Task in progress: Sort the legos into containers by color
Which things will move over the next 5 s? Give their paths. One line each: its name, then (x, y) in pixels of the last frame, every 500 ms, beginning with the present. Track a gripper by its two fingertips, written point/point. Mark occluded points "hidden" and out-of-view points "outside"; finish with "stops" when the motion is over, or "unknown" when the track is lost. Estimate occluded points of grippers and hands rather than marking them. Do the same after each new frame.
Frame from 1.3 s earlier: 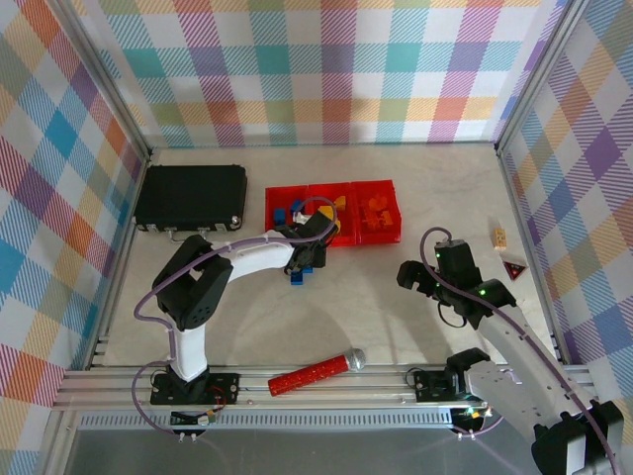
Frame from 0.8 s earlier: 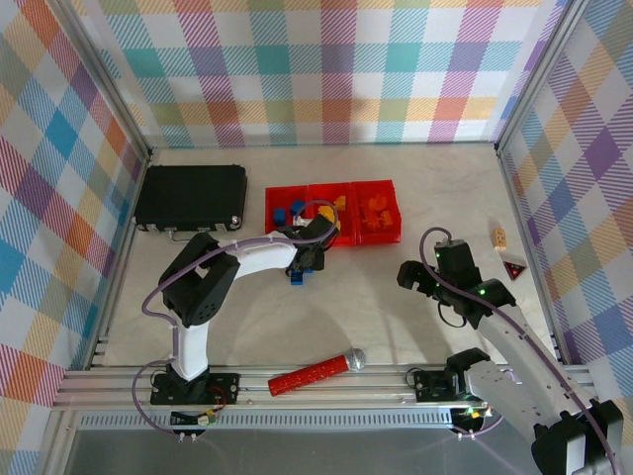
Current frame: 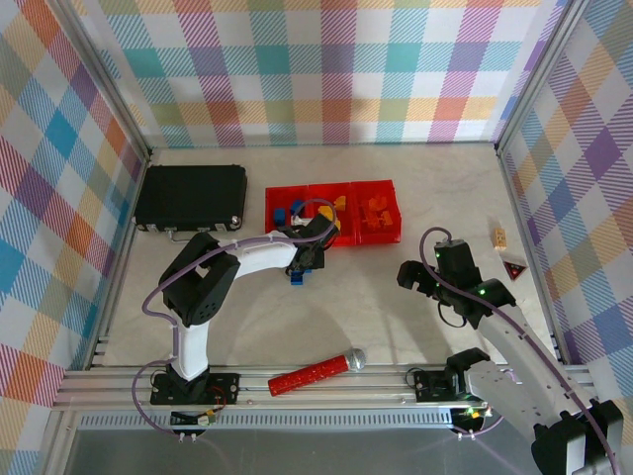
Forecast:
blue lego brick: (307, 267) hidden hidden (288, 221) stops
robot's left gripper: (301, 258)/(311, 258) (308, 237)/(318, 237) (283, 207)/(293, 206) (285, 208)/(294, 207) (283, 214)/(299, 212) (271, 220)/(297, 216) (279, 259)/(313, 260) (278, 274)/(310, 274) (285, 277)/(309, 277) (290, 275)/(302, 274) (292, 273)/(302, 273)

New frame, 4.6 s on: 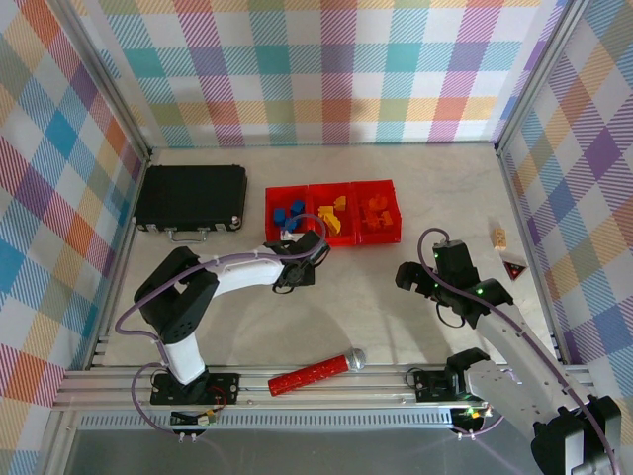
robot's left gripper: (291, 274)/(302, 273) (291, 273)/(301, 273) (282, 234)/(294, 233) (278, 198)/(289, 196) (280, 198)/(295, 196) (266, 190)/(295, 186) (223, 195)/(259, 189) (184, 238)/(222, 229) (180, 253)/(218, 243) (197, 249)/(233, 246) (196, 229)/(229, 226)
robot's right gripper: (404, 275)/(437, 286) (404, 275)/(437, 286) (404, 275)/(437, 286) (407, 276)/(440, 286) (408, 276)/(442, 286) (409, 277)/(443, 287) (413, 248)/(449, 255) (419, 227)/(457, 222) (401, 243)/(433, 234) (414, 232)/(447, 230) (415, 231)/(448, 230)

